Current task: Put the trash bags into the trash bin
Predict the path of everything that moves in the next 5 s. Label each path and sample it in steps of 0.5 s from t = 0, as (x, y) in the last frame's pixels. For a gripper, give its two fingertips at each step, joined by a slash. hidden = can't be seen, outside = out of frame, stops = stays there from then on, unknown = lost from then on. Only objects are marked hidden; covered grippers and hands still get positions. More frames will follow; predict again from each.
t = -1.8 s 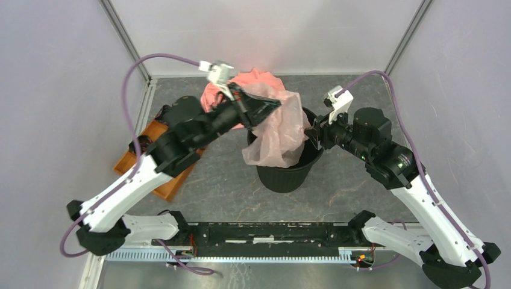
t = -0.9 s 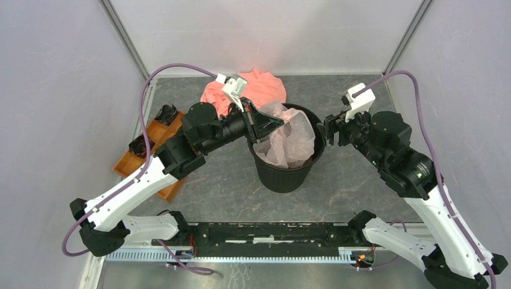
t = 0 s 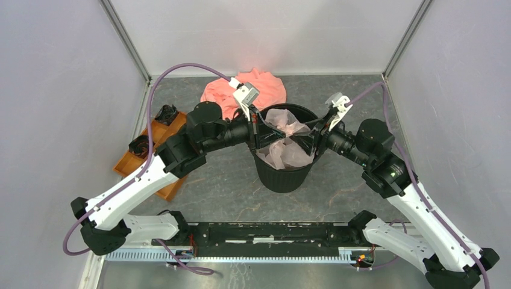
robot's left gripper: (286, 134)/(286, 134) (250, 113)/(272, 123) (266, 115)/(286, 127) (294, 115)/(311, 123) (304, 117)/(318, 122) (308, 119)/(320, 122) (282, 101)/(282, 101) (253, 105)/(253, 105) (262, 107)/(262, 107) (267, 109)/(267, 109) (259, 107)/(259, 107)
robot's right gripper: (291, 135)/(299, 125) (309, 128)/(309, 128) (302, 141)/(302, 141) (301, 148)/(301, 148) (301, 147)/(301, 147) (302, 147)/(302, 147) (310, 141)/(311, 140) (316, 112)/(336, 102) (335, 138)/(362, 127) (296, 144)/(308, 135) (303, 116)/(309, 114)

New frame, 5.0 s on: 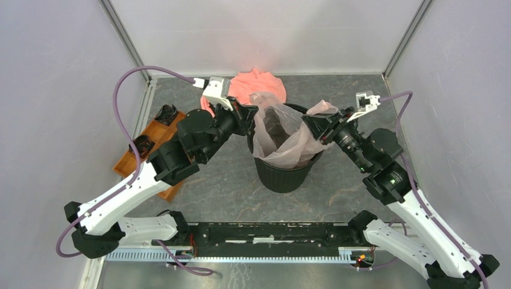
translucent pink trash bag: (287, 133) (281, 126) (287, 136) (285, 134) (287, 136) (279, 132) (278, 131) (269, 132) (269, 137) (273, 141) (277, 141)
robot's left gripper: (257, 106)/(257, 106) (238, 110)/(238, 110) (260, 118)/(260, 118) (238, 107)/(238, 107) (240, 123)/(240, 123) (237, 126)/(237, 126) (225, 111)/(225, 111) (207, 121)/(207, 121) (201, 131)/(201, 131) (210, 144)/(210, 144) (219, 142)/(219, 142)
robot's right gripper: (302, 115)/(307, 114) (280, 98)/(280, 98) (304, 136)/(304, 136) (326, 139)/(326, 139) (323, 146)/(323, 146) (314, 128)/(314, 128) (326, 124)/(326, 124) (315, 151)/(315, 151) (315, 163)/(315, 163) (314, 166)/(314, 166) (321, 157)/(326, 155)

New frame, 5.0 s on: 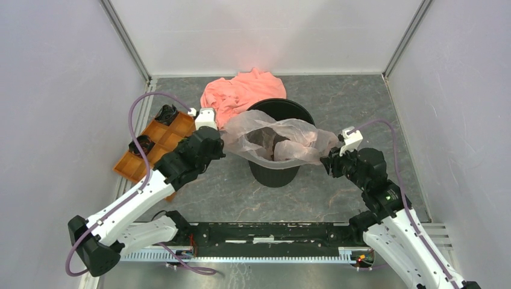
robot's left gripper: (219, 142)/(219, 142) (190, 144)/(213, 142) (215, 133)/(238, 139) (218, 136)/(237, 140) (228, 132)/(229, 132) (230, 114)/(230, 114) (232, 104)/(232, 104) (240, 104)/(240, 104) (243, 104)/(243, 104) (238, 128)/(238, 128) (237, 129)/(237, 129)
robot's right gripper: (321, 158)/(327, 155) (336, 154)/(356, 149) (325, 146)/(347, 139) (317, 139)/(338, 128) (320, 130)/(327, 126) (325, 125)/(325, 125) (323, 122)/(323, 122) (322, 119)/(322, 119) (318, 131)/(318, 131) (317, 130)/(317, 130) (315, 135)/(316, 135)

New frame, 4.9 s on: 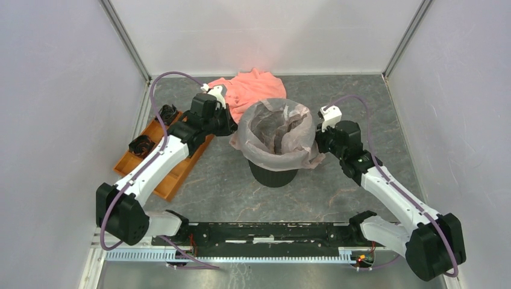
robot's left gripper: (237, 127)/(237, 127) (232, 143)/(232, 143) (220, 139)/(230, 138) (226, 157)/(237, 154) (241, 165)/(245, 163) stops
robot's right gripper: (316, 136)/(316, 136) (317, 135)/(334, 129) (328, 124)/(348, 122) (312, 142)/(326, 140) (310, 154)/(317, 153) (315, 154)/(326, 154) (338, 109)/(361, 107) (279, 114)/(296, 101) (288, 131)/(294, 127) (274, 113)/(283, 107) (264, 111)/(272, 106)

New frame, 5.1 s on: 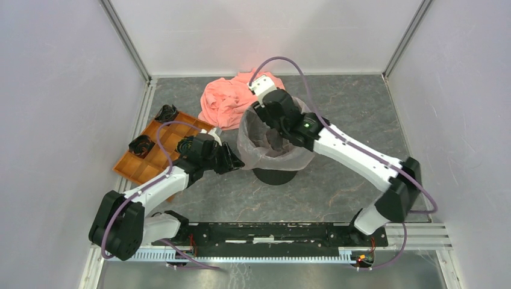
robot's left gripper: (239, 166)/(243, 164) (239, 167)/(244, 165) (239, 166)/(244, 164) (239, 165)/(244, 163) (239, 165)/(244, 163) (238, 166)/(243, 164) (237, 167)/(243, 164) (236, 166)/(243, 163) (233, 167)/(243, 164) (225, 167)/(237, 164) (217, 163)/(231, 159)
robot's right gripper: (267, 113)/(278, 105) (279, 132)/(287, 126) (272, 124)/(282, 116) (269, 131)/(275, 126) (266, 132)/(276, 124) (267, 146)/(278, 137) (263, 146)/(277, 134) (263, 149)/(277, 138) (258, 138)/(274, 127) (258, 129)/(277, 116) (263, 123)/(283, 108)

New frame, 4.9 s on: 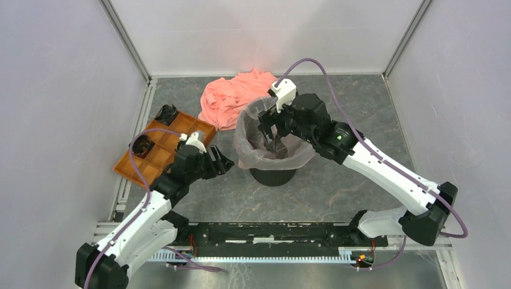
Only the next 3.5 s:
translucent pink trash bag: (275, 133) (276, 133) (276, 133) (276, 133) (309, 130) (364, 123) (391, 121) (390, 121)
black trash bin: (275, 141) (275, 141) (275, 141) (275, 141) (307, 137) (362, 131) (386, 128) (386, 128)
robot's left gripper: (219, 166)/(232, 162) (209, 147)/(225, 140) (217, 162)/(232, 153) (225, 162)/(240, 153) (261, 154)/(276, 149) (318, 145)/(330, 138) (329, 144)/(342, 137) (300, 130)/(314, 131)
robot's right gripper: (260, 125)/(280, 110) (300, 126)/(325, 111) (304, 138)/(327, 122) (308, 140)/(332, 125) (309, 141)/(333, 125) (323, 143)/(348, 130) (331, 143)/(356, 131) (320, 144)/(345, 130)

